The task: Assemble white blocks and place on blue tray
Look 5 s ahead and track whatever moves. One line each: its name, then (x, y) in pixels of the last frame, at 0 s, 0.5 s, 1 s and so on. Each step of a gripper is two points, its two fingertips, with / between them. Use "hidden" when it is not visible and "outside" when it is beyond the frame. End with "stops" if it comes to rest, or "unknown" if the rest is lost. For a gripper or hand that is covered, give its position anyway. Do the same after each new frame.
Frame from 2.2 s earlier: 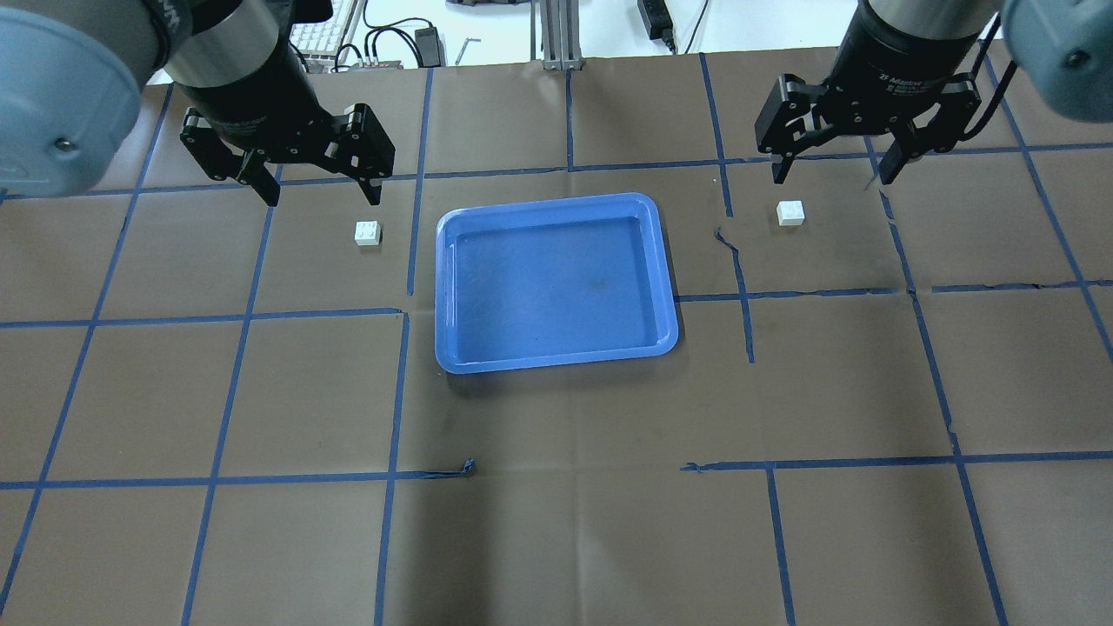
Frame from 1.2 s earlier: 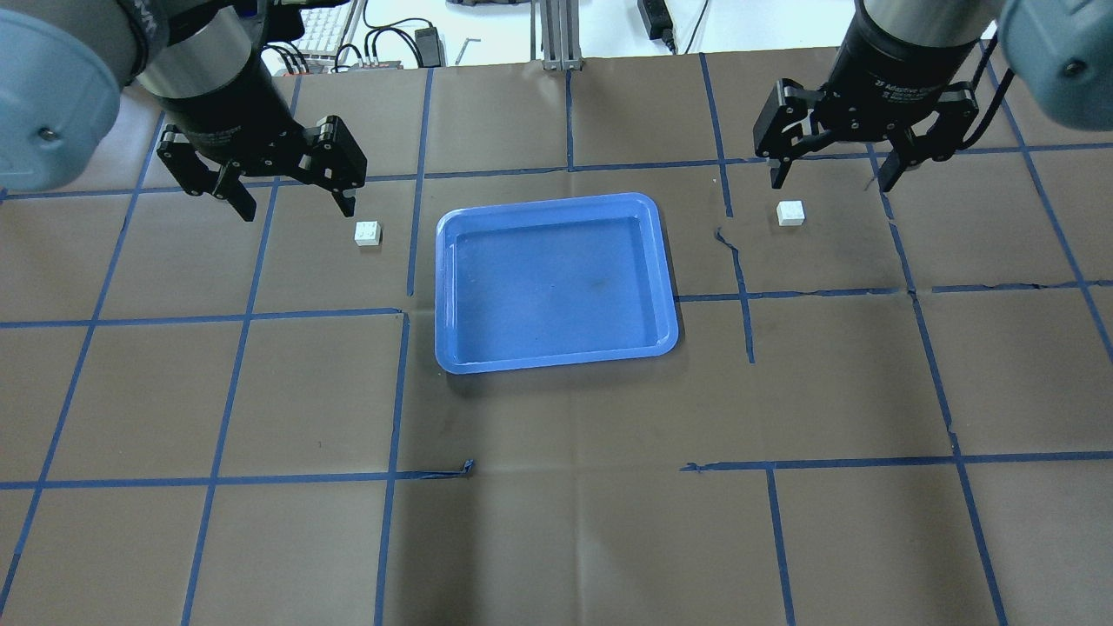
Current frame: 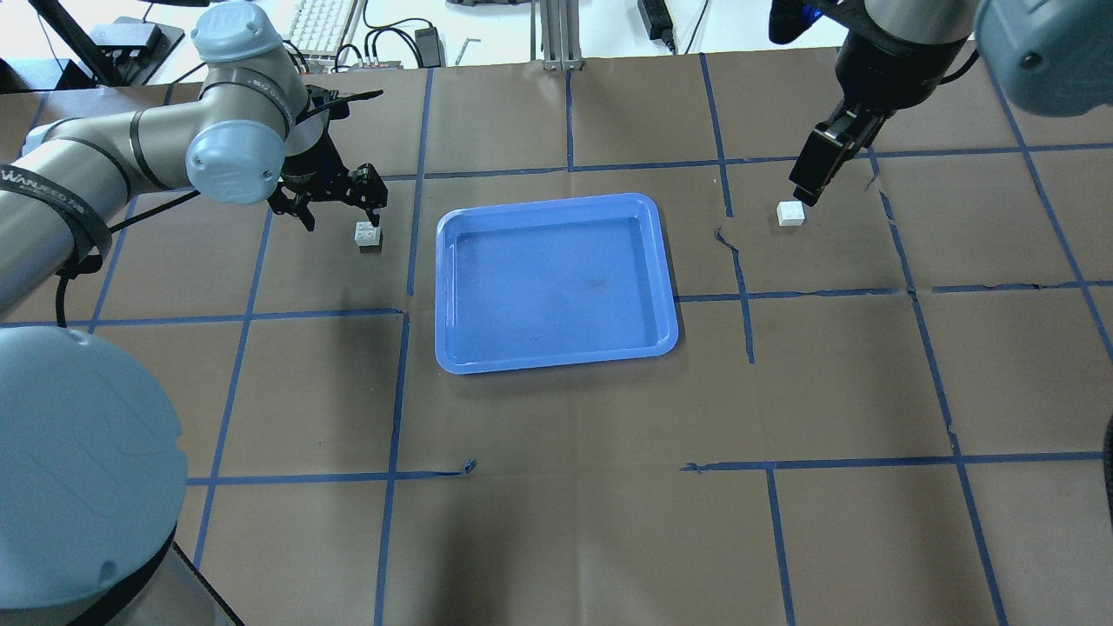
white block: (367, 233) (367, 233) (367, 233) (367, 233) (379, 227) (429, 228) (497, 248) (536, 273) (544, 287) (546, 296) (548, 297)
robot's left gripper: (313, 225)/(372, 220) (331, 235)/(386, 232) (336, 238)/(387, 236) (357, 239)/(378, 238) (362, 231)/(383, 233) (412, 224)/(428, 237) (490, 241)/(495, 261) (529, 263)/(529, 284) (533, 283)/(532, 304) (536, 287)/(536, 308) (540, 285)/(540, 309)
robot's right gripper: (805, 199)/(856, 146) (854, 170)/(856, 105) (870, 131)/(854, 73) (851, 166)/(835, 115) (819, 212)/(803, 164) (806, 236)/(791, 188) (806, 240)/(792, 194) (809, 235)/(800, 201) (808, 236)/(799, 203) (805, 232)/(797, 204) (804, 222)/(799, 203)

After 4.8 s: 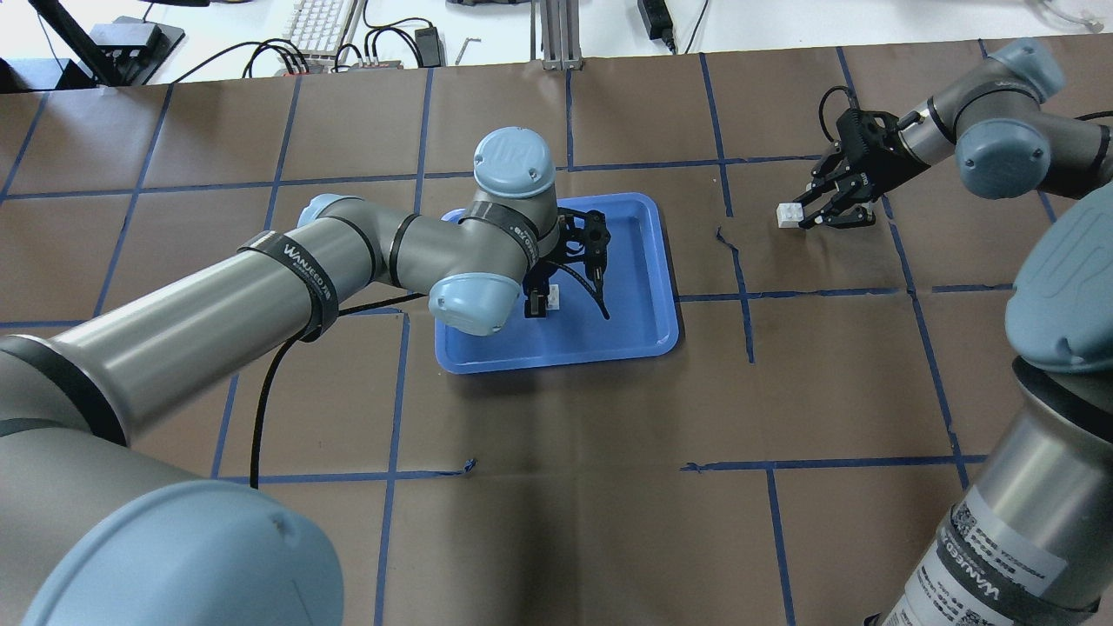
white block: (790, 216) (795, 197) (788, 169) (704, 197) (616, 227) (583, 266) (570, 282) (569, 287) (569, 289) stops
robot's left gripper: (539, 287)/(539, 308) (536, 264)/(537, 310) (484, 242)/(487, 303) (406, 238)/(413, 307) (342, 219)/(381, 284) (296, 225)/(380, 250) (288, 229)/(382, 229) stops
robot's right gripper: (803, 224)/(798, 206) (808, 207)/(803, 189) (803, 181)/(798, 161) (720, 207)/(713, 187) (628, 240)/(624, 219) (594, 281)/(593, 261) (581, 296)/(580, 276) (580, 300)/(578, 280) stops

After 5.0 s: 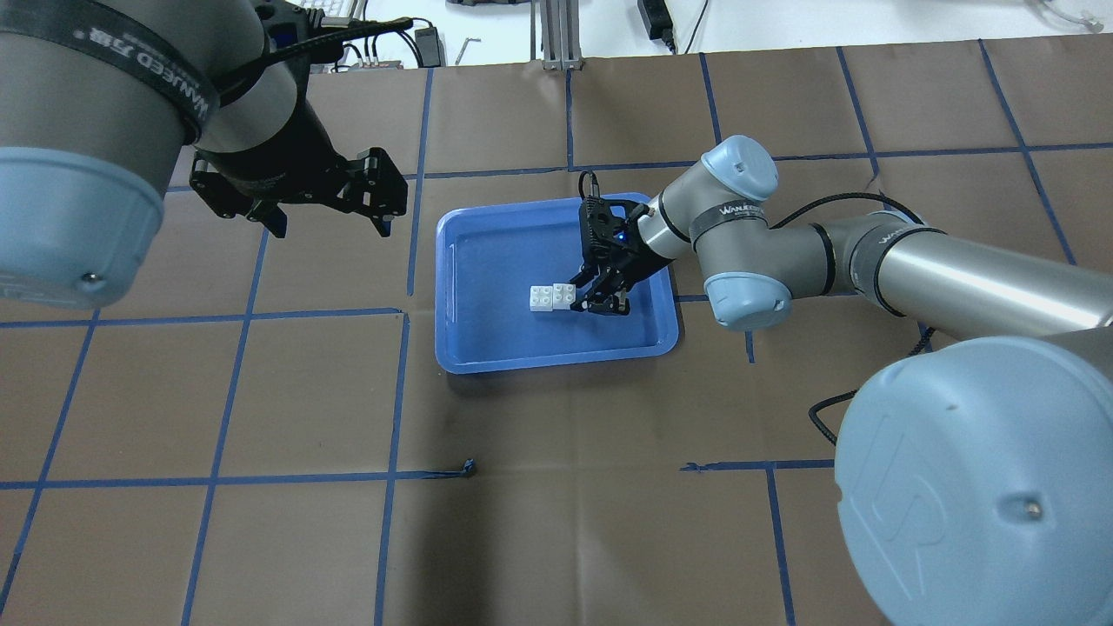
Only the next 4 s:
robot's right gripper: (575, 307)/(574, 287) (575, 308)/(574, 288) (574, 308)/(572, 286) (575, 311)/(572, 281) (589, 300)/(591, 248) (648, 265)/(666, 216) (706, 224)/(751, 186) (757, 185)/(833, 167) (772, 167)/(863, 160)

